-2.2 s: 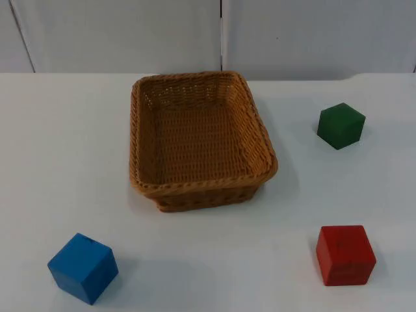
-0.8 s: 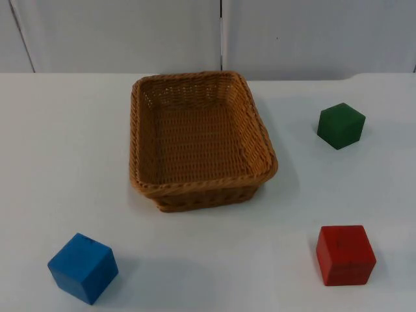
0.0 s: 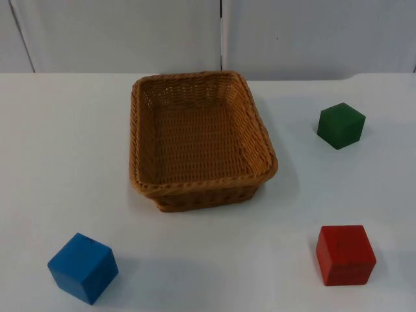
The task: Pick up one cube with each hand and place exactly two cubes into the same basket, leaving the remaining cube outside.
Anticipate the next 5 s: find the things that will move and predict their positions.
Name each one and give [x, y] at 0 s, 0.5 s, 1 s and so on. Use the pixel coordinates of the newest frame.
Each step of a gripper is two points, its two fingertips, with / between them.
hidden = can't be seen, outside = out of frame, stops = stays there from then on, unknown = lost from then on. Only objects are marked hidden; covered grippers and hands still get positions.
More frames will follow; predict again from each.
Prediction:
robot's left gripper: outside outside outside outside/[2, 144] outside/[50, 182] [16, 199]/[71, 224] [40, 222]/[91, 249] [46, 249]/[96, 275] [49, 261]/[100, 285] [52, 265]/[103, 287] [52, 265]/[102, 287]
robot's right gripper: outside outside outside outside [371, 151]/[402, 112] [356, 183]/[371, 127] [349, 240]/[356, 185] [343, 273]/[349, 219] [344, 297]/[348, 244] [342, 300]/[347, 247] [345, 285]/[347, 256]

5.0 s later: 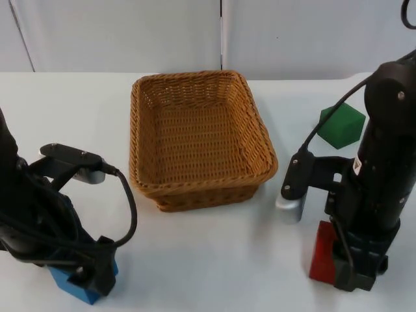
blue cube: [83, 268] [76, 261] [78, 244] [74, 211] [69, 178] [76, 131] [102, 104] [152, 113] [168, 133] [171, 149] [174, 154]
red cube: [340, 255] [359, 248] [371, 190] [367, 159] [363, 128] [337, 88] [280, 60] [244, 69] [232, 72] [225, 79] [217, 99]
robot's left gripper: [52, 265]/[102, 287] [66, 277]/[96, 286] [71, 257]/[103, 262] [63, 175]/[97, 179] [60, 168]/[95, 173] [75, 138]/[108, 141] [99, 115]/[130, 118] [153, 118]/[181, 125] [165, 137]/[189, 148] [163, 151]/[185, 163] [164, 153]/[186, 166]
robot's right gripper: [345, 285]/[347, 256] [367, 281]/[367, 251] [381, 220]/[383, 189] [390, 174]/[399, 144] [379, 164]/[392, 135] [338, 118]/[358, 95] [272, 85]/[294, 70] [228, 87]/[249, 74] [219, 87]/[241, 79] [204, 100]/[224, 95] [202, 113]/[223, 108]

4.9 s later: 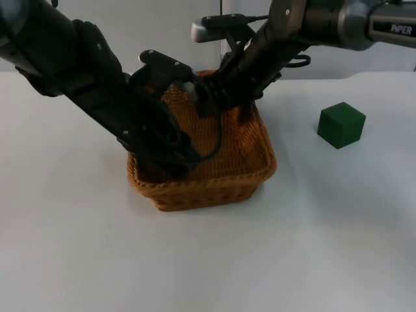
red cube: [221, 95] [202, 115] stops
robot's left gripper: [164, 153]/[186, 166] [162, 151]/[191, 168] [161, 135]/[193, 153] [158, 67]/[194, 85] outside/[188, 4] outside outside outside outside outside outside
robot's right gripper: [203, 113]/[223, 107] [197, 114]/[223, 107] [198, 95]/[226, 87] [202, 3]/outside outside outside outside outside outside outside outside

